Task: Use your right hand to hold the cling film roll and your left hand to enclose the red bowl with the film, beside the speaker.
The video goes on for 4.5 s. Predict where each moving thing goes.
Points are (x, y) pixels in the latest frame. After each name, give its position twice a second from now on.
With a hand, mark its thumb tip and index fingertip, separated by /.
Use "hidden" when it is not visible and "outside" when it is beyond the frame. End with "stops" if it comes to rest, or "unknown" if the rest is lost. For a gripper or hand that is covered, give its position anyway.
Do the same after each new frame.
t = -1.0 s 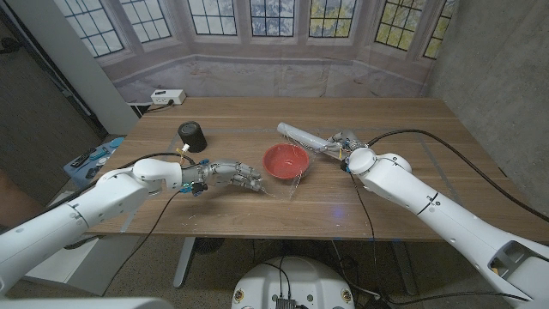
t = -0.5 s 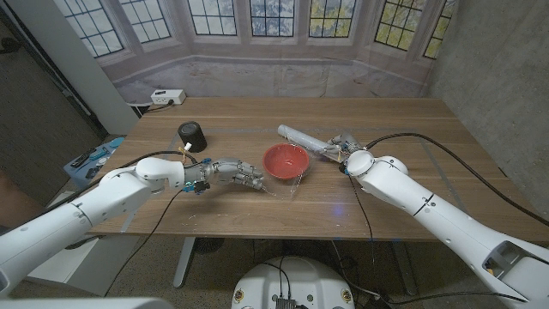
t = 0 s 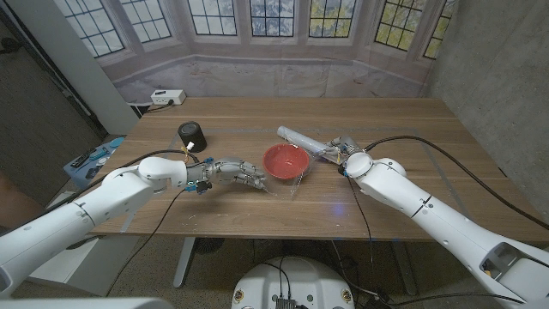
left robot hand: (258, 184)/(264, 187) (259, 184)/(266, 187) (259, 185)/(266, 188) (258, 186)/(264, 189) (256, 186)/(262, 190) (254, 186)/(260, 189) (250, 184)/(258, 185) (248, 182)/(257, 182) stops

